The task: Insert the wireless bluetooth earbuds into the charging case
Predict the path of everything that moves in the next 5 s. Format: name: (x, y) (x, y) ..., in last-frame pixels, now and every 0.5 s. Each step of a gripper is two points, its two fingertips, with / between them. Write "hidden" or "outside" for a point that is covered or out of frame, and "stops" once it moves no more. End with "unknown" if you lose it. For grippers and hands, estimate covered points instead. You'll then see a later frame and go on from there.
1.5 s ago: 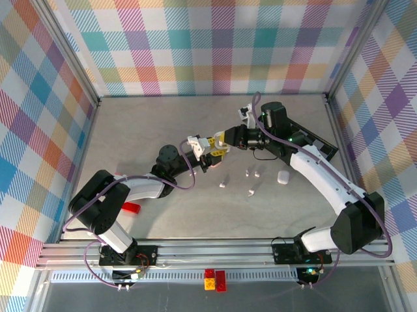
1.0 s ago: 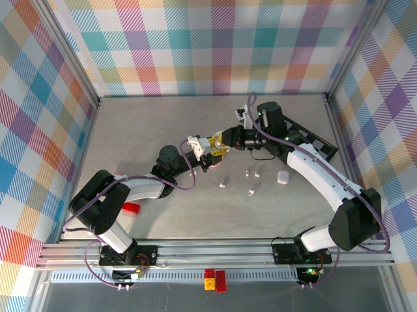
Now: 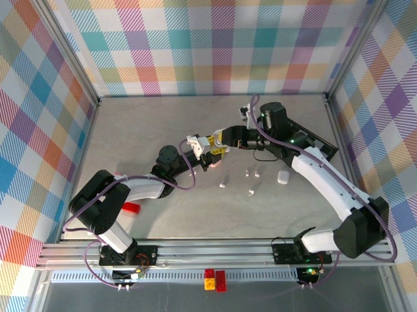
robot's left gripper: (221, 141)/(225, 147) (218, 141)/(222, 147) (213, 139)/(218, 146) (213, 140)/(218, 146) stops
robot's right gripper: (219, 137)/(226, 139) (246, 151)/(255, 154) (248, 169)/(256, 176) (248, 167)/(255, 175) (248, 168)/(256, 176) (249, 167)/(256, 175) (252, 162)/(259, 168) (253, 162)/(258, 166) (254, 162)/(256, 164) stops

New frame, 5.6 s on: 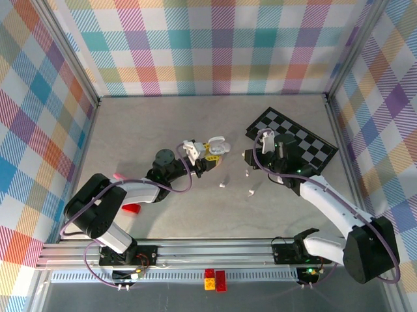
small white earbud: (244, 155) (235, 146) (229, 149) (228, 152) (227, 153) (225, 153) (224, 153) (224, 153) (225, 152) hidden hidden
robot's left gripper: (215, 148)/(219, 154) (217, 149)/(221, 155) (219, 150)/(223, 156) (220, 151)/(224, 158) (221, 152)/(224, 158) (221, 152)/(224, 159) (221, 151)/(224, 158) (221, 151)/(224, 157) (221, 150)/(225, 157) (220, 147)/(224, 154) (224, 144)/(227, 151)
robot's right gripper: (245, 152)/(249, 152) (235, 144)/(239, 143) (230, 146)/(233, 145) (229, 150)/(233, 148) (229, 150)/(232, 149) (226, 151)/(230, 149) (224, 152)/(233, 148) (221, 137)/(234, 133) (220, 137)/(234, 135) (226, 140)/(239, 143) (222, 142)/(226, 148)

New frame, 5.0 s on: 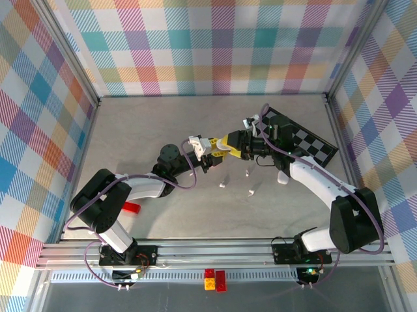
white oval charging case: (223, 144) (222, 143) (237, 148) (242, 153) (245, 156) (247, 158) (248, 158) (248, 158) (248, 158) (248, 158) hidden
white rectangular charging case: (283, 177) (283, 177) (283, 177) (283, 177) (283, 177) (283, 177) (283, 177) hidden hidden hidden (231, 161)
robot's left gripper: (224, 144)/(227, 151) (223, 142)/(227, 150) (215, 145)/(225, 166) (209, 156)/(219, 177) (208, 158)/(218, 178) (206, 156)/(217, 175) (207, 155)/(218, 174) (206, 154)/(218, 173) (205, 152)/(217, 171) (190, 145)/(208, 155) (192, 149)/(206, 148)
robot's right gripper: (222, 142)/(226, 148) (224, 142)/(226, 144) (239, 147)/(242, 149) (246, 155)/(248, 158) (244, 153)/(249, 157) (255, 147)/(269, 153) (273, 172)/(290, 177) (272, 176)/(285, 180) (272, 177)/(281, 179) (256, 166)/(264, 166) (230, 169)/(236, 164)

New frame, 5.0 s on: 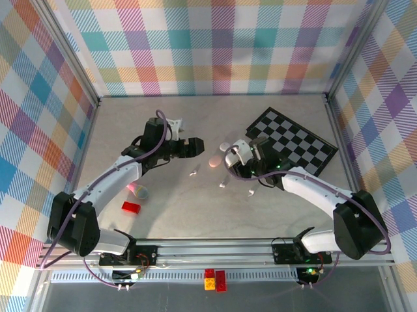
white rectangular charging case: (231, 161) (227, 161) (223, 158) (222, 152) (223, 143) (222, 141) (217, 144) (213, 154) (212, 160) (211, 162) (210, 164)
robot's left gripper: (190, 147)/(205, 146) (211, 161)/(220, 159) (223, 165)/(225, 164) (221, 153)/(223, 154) (222, 143)/(223, 145) (223, 142)/(223, 144) (216, 142)/(217, 156) (213, 156)/(216, 171) (214, 162)/(215, 169) (213, 162)/(214, 166) (211, 169)/(212, 173)
robot's right gripper: (231, 168)/(237, 163) (223, 171)/(228, 166) (222, 171)/(227, 165) (227, 165)/(234, 156) (231, 154)/(231, 149) (225, 143)/(225, 142) (224, 143)/(224, 141) (218, 159)/(218, 156) (218, 162)/(219, 159) (217, 160)/(220, 150) (219, 149)/(228, 139)

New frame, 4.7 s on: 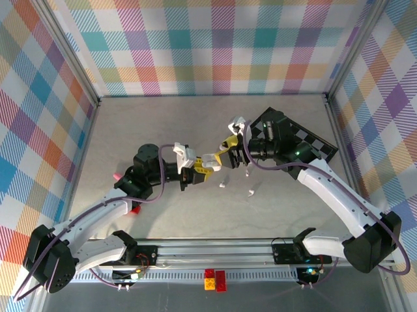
white stemmed earbud: (251, 193) (251, 193) (251, 193) (251, 193) (251, 193) (249, 184) (247, 175) (238, 162) (225, 159) (219, 163) (218, 168)
robot's right gripper: (216, 155)/(223, 145) (233, 145)/(245, 139) (252, 176)/(262, 180) (251, 187)/(258, 191) (250, 189)/(255, 192) (250, 190)/(253, 192) (251, 180)/(254, 181) (241, 158)/(244, 156) (226, 160)/(229, 157) (221, 164)/(224, 160) (220, 173)/(223, 166)

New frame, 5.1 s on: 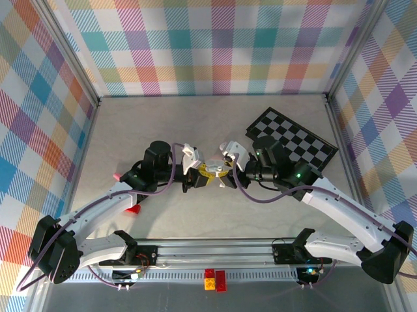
white rectangular charging case: (214, 168) (209, 168) (205, 169) (206, 170) stops
white stemmed earbud: (222, 185) (222, 185) (222, 185) (222, 186) (222, 188) (221, 189) (221, 189) hidden hidden (237, 190) (238, 189)
robot's left gripper: (213, 173)/(214, 177) (207, 174)/(208, 177) (205, 174)/(206, 177) stops
robot's right gripper: (219, 175)/(225, 165) (237, 153)/(248, 149) (216, 170)/(226, 170) (210, 178)/(219, 176) (216, 187)/(224, 185) (219, 188)/(223, 187) (222, 187)/(224, 186) (242, 181)/(245, 180) (243, 184)/(246, 183) (235, 187)/(241, 185) (235, 182)/(242, 181)

